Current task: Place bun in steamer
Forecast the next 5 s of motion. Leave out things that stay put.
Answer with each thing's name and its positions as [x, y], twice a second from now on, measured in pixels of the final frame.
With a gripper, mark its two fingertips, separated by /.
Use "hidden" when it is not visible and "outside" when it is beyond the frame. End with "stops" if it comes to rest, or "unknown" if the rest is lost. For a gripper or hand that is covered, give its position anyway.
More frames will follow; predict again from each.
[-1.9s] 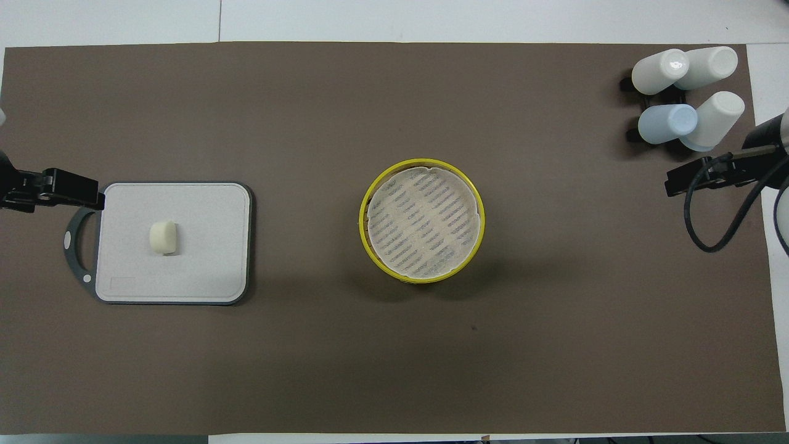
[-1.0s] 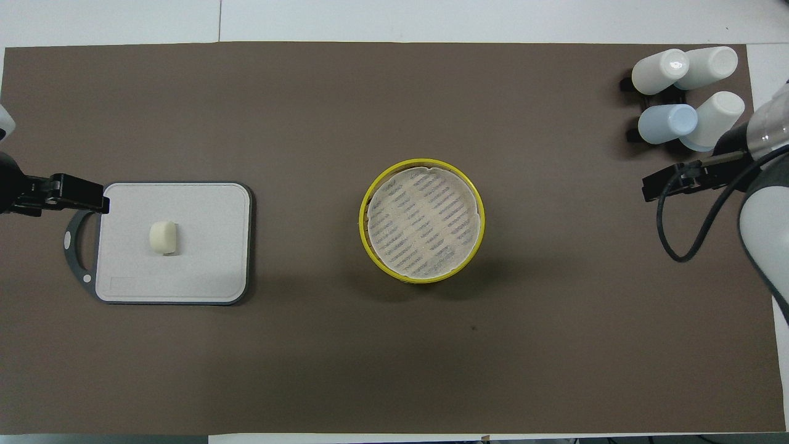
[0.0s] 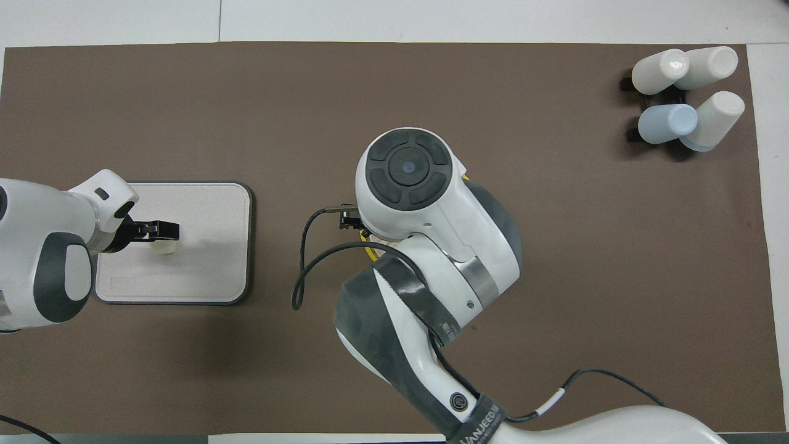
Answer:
small white bun: [163, 237] [163, 237] [163, 237] [163, 235] [161, 223] [193, 200] [252, 195] hidden hidden hidden hidden
yellow-rimmed steamer lid: [422, 221] [422, 221] [422, 221] [422, 221] [435, 212] [522, 155] [581, 122] [618, 108] stops
robot's left gripper: [175, 233]/[130, 236] [183, 239]/[142, 242] [182, 239]/[145, 242] [171, 239]/[158, 240] [155, 225]/[141, 226] [162, 196]/[146, 199] [304, 195]/[289, 198] [392, 214]/[378, 217] [409, 220]/[394, 222] [423, 220]/[386, 229] [342, 201]/[293, 222]
robot's right gripper: [410, 224]/[357, 224] [386, 214]/[337, 214] [389, 215]/[343, 215] [382, 218]/[346, 218] [365, 216]/[360, 216] [444, 149]/[440, 149] [543, 115]/[538, 116] [560, 115]/[555, 115] [561, 117]/[556, 118] [558, 120]/[553, 120] [510, 133]/[506, 133]

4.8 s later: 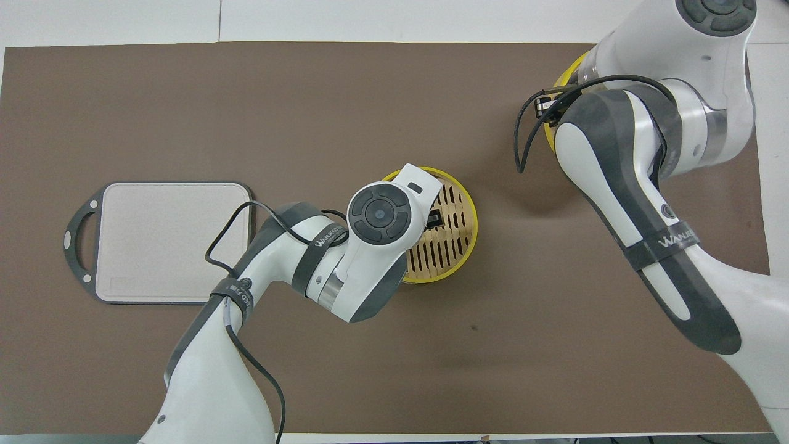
yellow-rimmed steamer lid: [614, 111] hidden [419, 218] stops
robot's left gripper: [381, 209]/[334, 225] [238, 197]/[184, 214] [121, 203]/[59, 216] [107, 210]/[41, 219] [110, 213]/[44, 216] [114, 207]/[50, 211] [107, 191]/[43, 195] [88, 193]/[21, 199] [88, 196]/[21, 201] [88, 201]/[21, 207] [89, 205]/[22, 210]
robot's right gripper: [538, 124]/[533, 125] [411, 183]/[406, 182] [359, 216]/[354, 215] [359, 214]/[354, 214] [363, 216]/[358, 215] [375, 212]/[353, 210] [471, 151]/[417, 153] [589, 127]/[532, 139] [695, 157]/[632, 170] [710, 178]/[646, 188] [719, 183]/[656, 191]

